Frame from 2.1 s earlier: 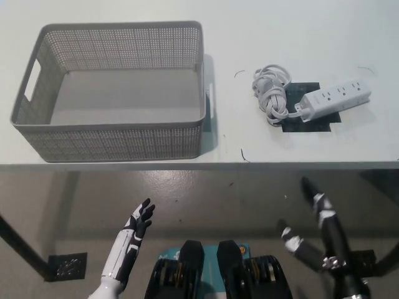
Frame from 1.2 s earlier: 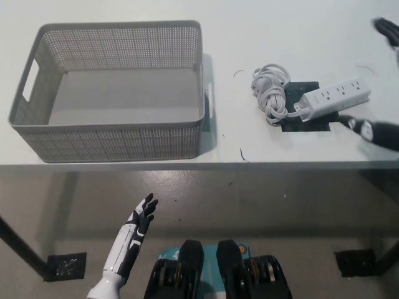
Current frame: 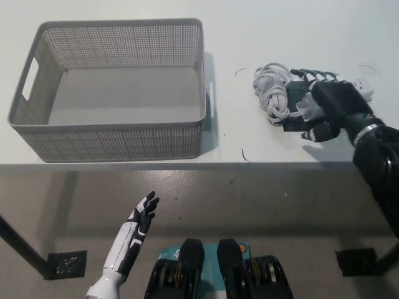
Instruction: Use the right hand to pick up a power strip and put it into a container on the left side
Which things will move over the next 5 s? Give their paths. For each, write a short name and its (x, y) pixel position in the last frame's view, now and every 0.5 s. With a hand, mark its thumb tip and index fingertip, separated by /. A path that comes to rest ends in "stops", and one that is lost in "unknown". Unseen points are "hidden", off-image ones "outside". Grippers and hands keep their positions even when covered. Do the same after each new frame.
white power strip with bundled cord: (311, 98) (311, 98) (311, 98) (311, 98) (311, 97) (321, 111) (316, 85) (318, 7) (282, 3) (185, 11) (123, 32)
right robot hand: (303, 136)/(292, 71) (290, 138)/(277, 77) (290, 134)/(278, 74) (291, 125)/(281, 66) (291, 123)/(288, 89) (294, 116)/(296, 89) (295, 75)/(296, 41) outside outside outside outside

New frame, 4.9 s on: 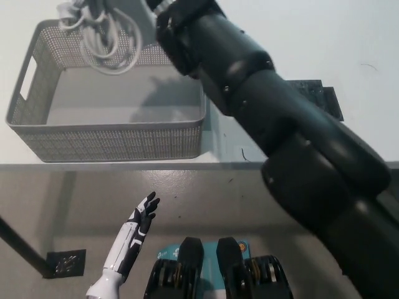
white power strip with bundled cord: (122, 26) (128, 55) (150, 75) (159, 91) (153, 99) (131, 96) (117, 90) stops
left robot hand: (155, 215)/(155, 192) (157, 212)/(158, 190) (160, 208)/(161, 186) (161, 205)/(163, 184) (161, 208)/(162, 186) (160, 212)/(162, 191) (160, 213)/(162, 191) (160, 216)/(162, 194) (159, 221)/(161, 199) (159, 225)/(161, 203) (161, 229)/(163, 206)
right robot hand: outside outside (149, 40)/(142, 2) (145, 57)/(143, 23) (152, 86)/(150, 47) (157, 69)/(162, 21) outside outside (253, 109)/(279, 28) (229, 206)/(266, 127) (259, 240)/(295, 179)

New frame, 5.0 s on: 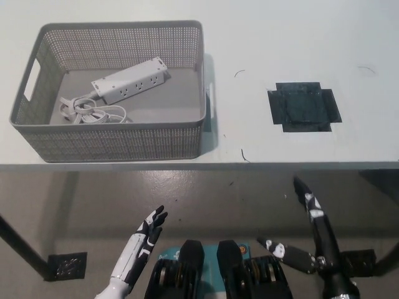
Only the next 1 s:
left robot hand: (161, 229)/(163, 206) (161, 226)/(163, 204) (153, 213)/(153, 191)
right robot hand: (259, 240)/(295, 179) (258, 243)/(291, 190) (254, 247)/(283, 194)

